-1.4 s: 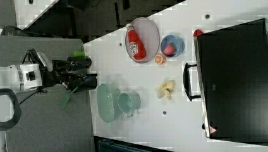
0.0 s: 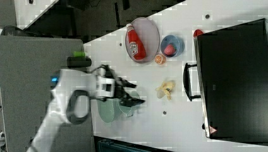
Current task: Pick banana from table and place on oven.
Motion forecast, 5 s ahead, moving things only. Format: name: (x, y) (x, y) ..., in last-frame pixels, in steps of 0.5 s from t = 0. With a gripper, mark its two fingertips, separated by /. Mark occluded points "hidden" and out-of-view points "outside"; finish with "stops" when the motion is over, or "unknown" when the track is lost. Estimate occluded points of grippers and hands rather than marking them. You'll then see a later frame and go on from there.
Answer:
peeled yellow toy banana: (166, 89) (166, 89) (165, 89) (163, 89) (145, 85) (124, 81) (120, 74) (166, 79) (212, 83) (213, 82) (213, 80)
black robot gripper: (137, 87)/(145, 101) (147, 85)/(156, 99) (155, 84)/(164, 96) (158, 88)/(166, 94) (142, 86)/(150, 91) (120, 82)/(130, 87) (116, 75)/(126, 81) (160, 79)/(170, 87) (205, 83)/(214, 92) (197, 84)/(208, 97) (189, 85)/(202, 103)

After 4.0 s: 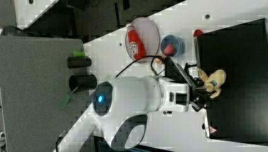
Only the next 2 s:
black robot gripper: (205, 83)/(214, 92) (197, 84)/(208, 97) (189, 85)/(202, 103) (127, 79)/(137, 95) (73, 73)/(79, 87)

